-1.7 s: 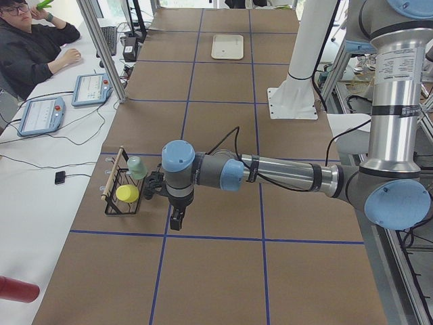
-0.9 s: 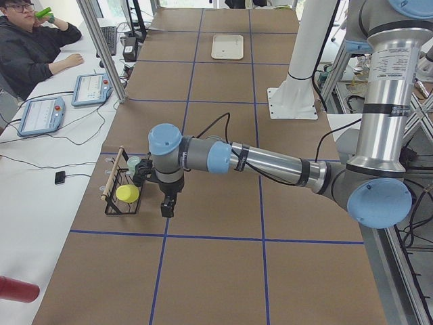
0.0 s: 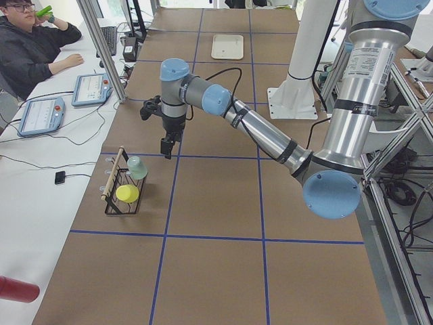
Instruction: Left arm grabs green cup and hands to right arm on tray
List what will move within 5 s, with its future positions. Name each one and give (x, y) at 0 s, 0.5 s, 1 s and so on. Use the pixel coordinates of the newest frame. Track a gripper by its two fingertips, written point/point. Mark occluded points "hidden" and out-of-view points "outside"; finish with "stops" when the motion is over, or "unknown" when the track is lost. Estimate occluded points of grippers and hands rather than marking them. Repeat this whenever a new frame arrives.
robot's left gripper: (168, 158)/(178, 142) (164, 150)/(169, 133) (155, 152)/(158, 136) (147, 152)/(149, 137) (141, 165)/(143, 149) (141, 169)/(143, 153) (138, 170)/(140, 154) (136, 171)/(138, 155) (134, 172)/(136, 156) stops

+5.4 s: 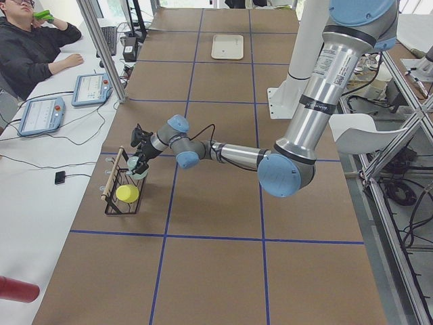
pale green cup: (137, 168) (135, 166) (133, 164) (131, 162) (130, 158) (128, 155) (125, 151) (123, 143) (120, 134) (121, 123) (136, 101)
robot's left gripper: (132, 173)/(133, 159) (130, 172)/(132, 160) (126, 170)/(129, 159) (124, 166)/(126, 155) (122, 162)/(125, 151) (121, 159)/(123, 148) (117, 157)/(119, 145) (114, 148)/(117, 136) (111, 140)/(114, 128) (112, 130)/(112, 117) (128, 113)/(125, 100)
robot's right gripper: (211, 5)/outside (211, 5)/outside (211, 5)/outside (211, 5)/outside (211, 5)/outside (211, 5)/outside (211, 4)/outside (207, 4)/outside (193, 5)/(193, 0) (180, 13)/(182, 11) (177, 24)/(181, 25)

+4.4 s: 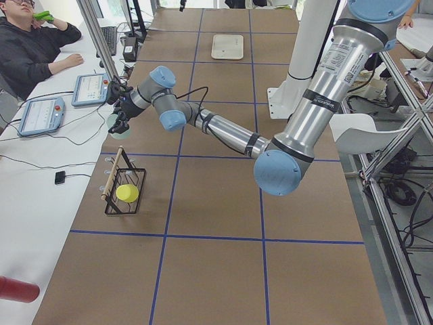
pale green cup: (118, 127) (133, 105) (144, 89) hidden hidden hidden hidden (205, 26) stops
robot's left gripper: (111, 132)/(112, 119) (125, 117)/(122, 103) (149, 92)/(144, 78) (168, 75)/(161, 62) (187, 65)/(178, 54) (197, 51)/(186, 42) (202, 46)/(190, 37) (208, 42)/(196, 35) (208, 42)/(196, 34) stops
robot's right gripper: (181, 12)/(183, 9) (177, 23)/(181, 23) (180, 29)/(185, 34) (193, 31)/(196, 39) (208, 29)/(208, 39) (212, 26)/(210, 38) (212, 23)/(209, 36) (212, 23)/(209, 35) (212, 24)/(209, 36) stops

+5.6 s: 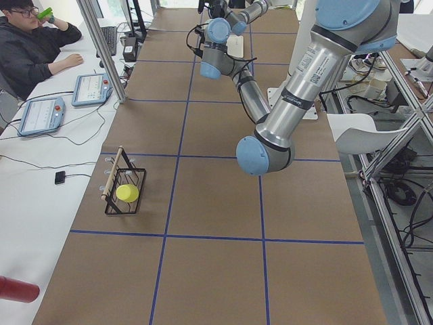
pale green cup: (210, 26) (212, 26) (212, 26) (212, 26) (212, 26) (211, 26) (208, 26) (200, 28) (187, 32) (176, 36) (179, 37)
robot's left gripper: (214, 42)/(202, 35) (216, 41)/(204, 34) (217, 41)/(205, 34) (217, 41)/(205, 34) (217, 42)/(205, 35) (219, 44)/(203, 33) (218, 45)/(202, 34) (217, 48)/(201, 37) (213, 50)/(200, 36) (204, 57)/(195, 39) (185, 62)/(181, 41)
robot's right gripper: (212, 28)/(210, 37) (211, 30)/(210, 36) (211, 30)/(210, 37) (211, 32)/(210, 36) (210, 33)/(210, 35) (210, 34)/(210, 34) (207, 33)/(207, 33) (199, 33)/(198, 33) (182, 30)/(182, 30) (174, 32)/(174, 32) (179, 31)/(179, 31)

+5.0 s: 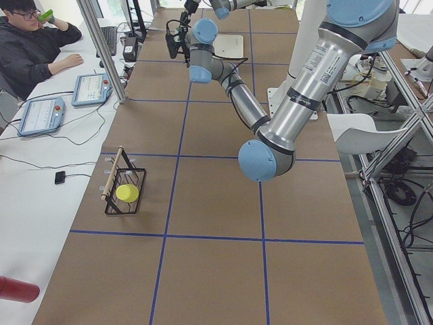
pale green cup: (179, 37) hidden (214, 30) (219, 32) (223, 36) (224, 41) stops
robot's left gripper: (185, 62)/(181, 41) (166, 73)/(166, 53) (158, 81)/(159, 62) (158, 86)/(159, 68) (158, 88)/(159, 70) (159, 96)/(160, 79) (159, 102)/(161, 85) (161, 109)/(163, 91) (161, 120)/(163, 103) (156, 142)/(162, 125) (161, 171)/(168, 152)
robot's right gripper: (179, 31)/(179, 31) (189, 28)/(189, 28) (206, 27)/(205, 26) (215, 27)/(215, 27) (221, 34)/(221, 34) (221, 37)/(220, 37) (221, 38)/(220, 37) (224, 35)/(218, 31) (220, 23)/(214, 19) (212, 19)/(208, 15) (205, 10)/(202, 5)

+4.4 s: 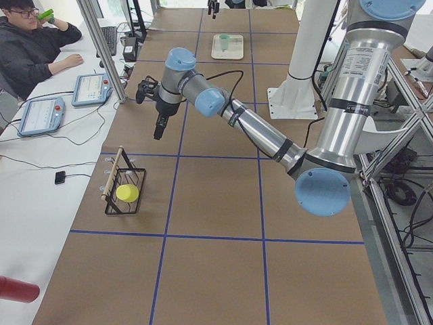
robot's left gripper: (157, 139)/(162, 122) (160, 167)/(167, 149) (173, 192)/(178, 170) (190, 216)/(193, 193) (194, 225)/(197, 201) (204, 231)/(206, 207) (208, 236)/(211, 212) stops
robot's right gripper: (213, 19)/(209, 15) (205, 11)/(202, 6) (209, 3)/outside (216, 3)/outside (220, 6)/(219, 1) stops

